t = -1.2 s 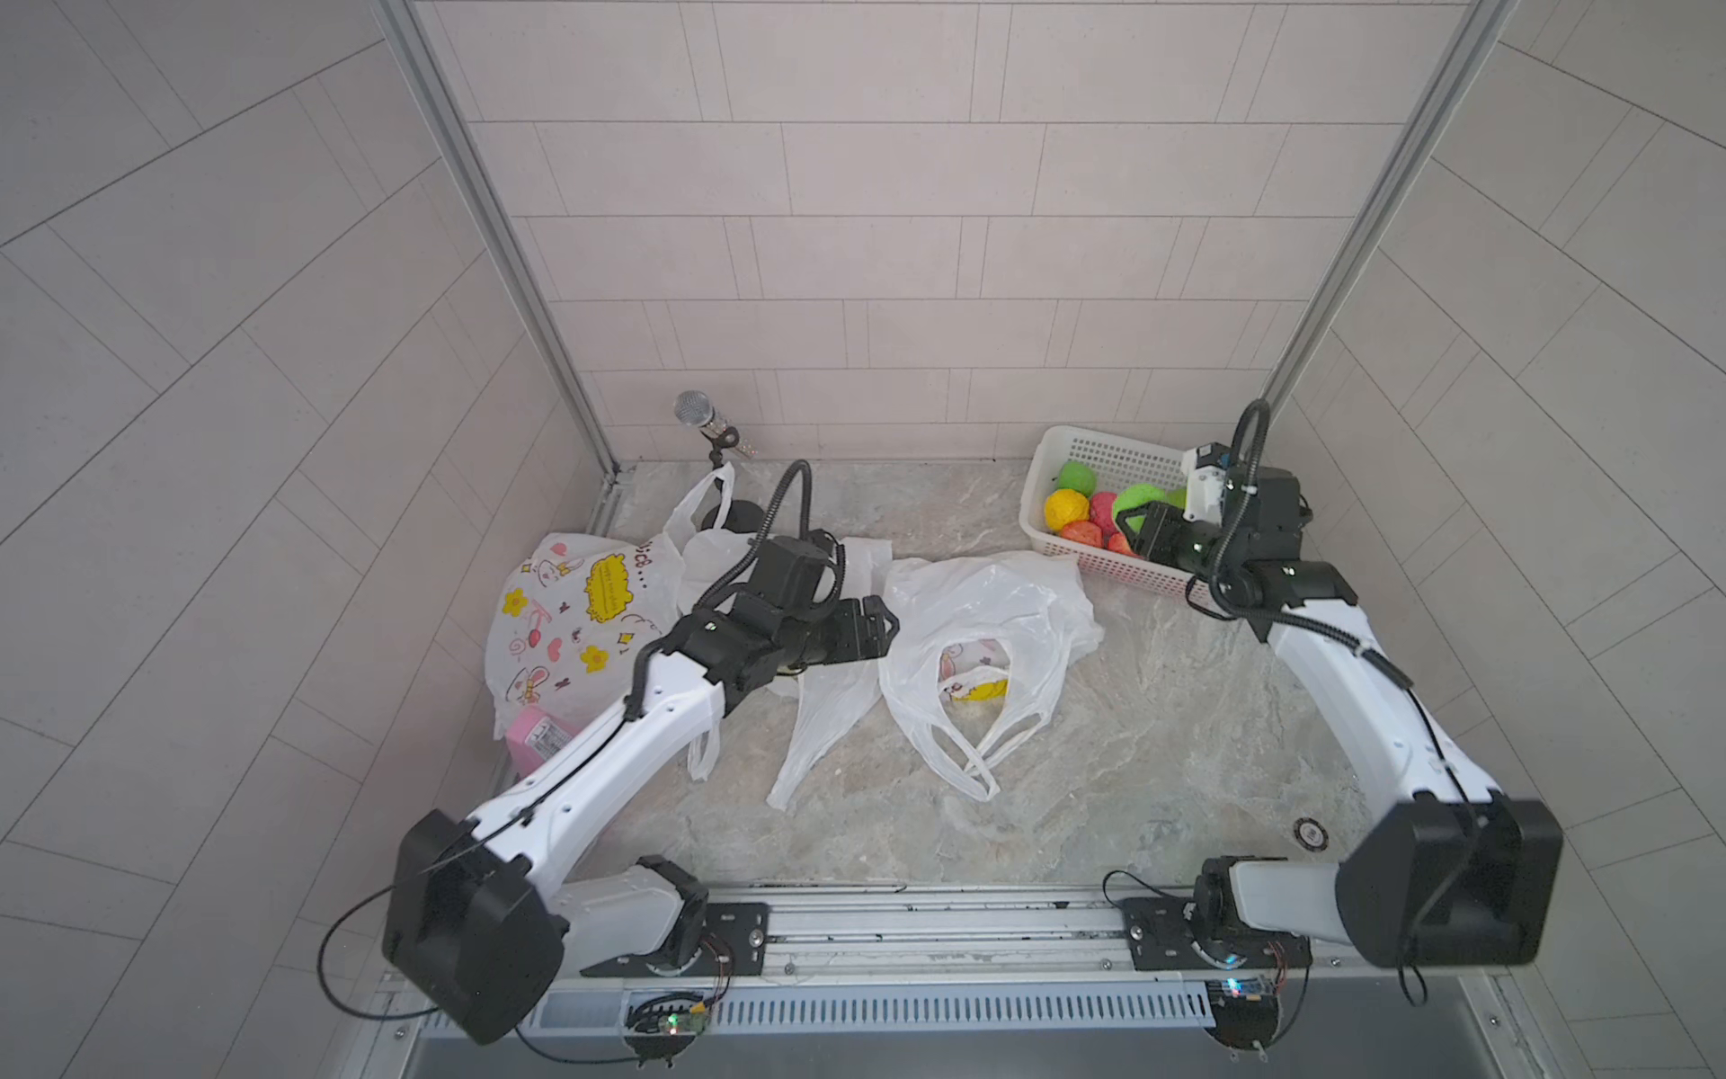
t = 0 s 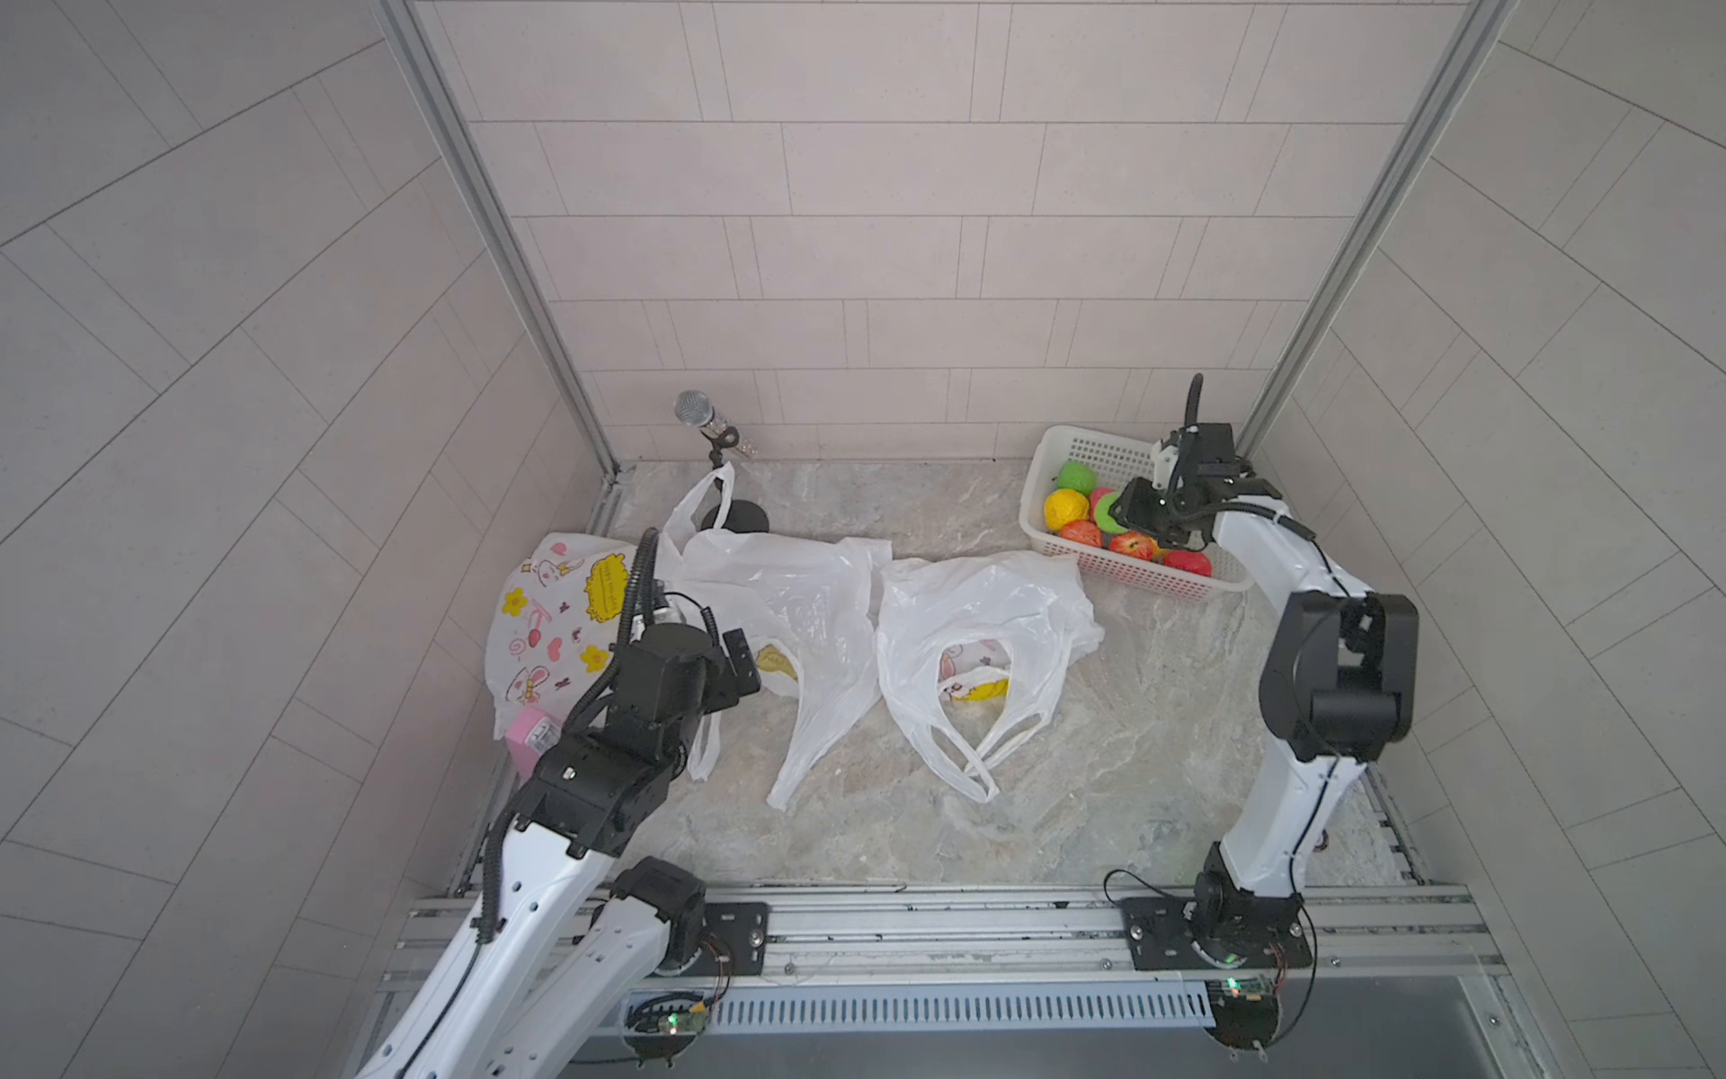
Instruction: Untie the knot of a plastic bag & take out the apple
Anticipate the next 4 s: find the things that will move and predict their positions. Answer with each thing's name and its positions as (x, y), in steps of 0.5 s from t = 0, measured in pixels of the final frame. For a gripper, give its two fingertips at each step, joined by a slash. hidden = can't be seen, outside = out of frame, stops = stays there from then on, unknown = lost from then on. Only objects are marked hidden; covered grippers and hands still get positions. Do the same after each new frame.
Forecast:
cartoon-printed bag: (577, 629) (577, 629) (577, 629) (577, 629) (571, 626) (584, 609) (596, 596) stops
left gripper: (739, 634)/(755, 682) (727, 638)/(744, 687) (719, 641)/(739, 688) (653, 666)/(739, 645) (632, 654)/(724, 632) (648, 637)/(718, 627) (661, 620)/(725, 612) stops
right gripper: (1114, 518)/(1133, 488) (1099, 504)/(1120, 475) (1119, 569)/(1128, 539) (1146, 661)/(1156, 625) (1132, 663)/(1141, 627) (1121, 647)/(1129, 610) stops

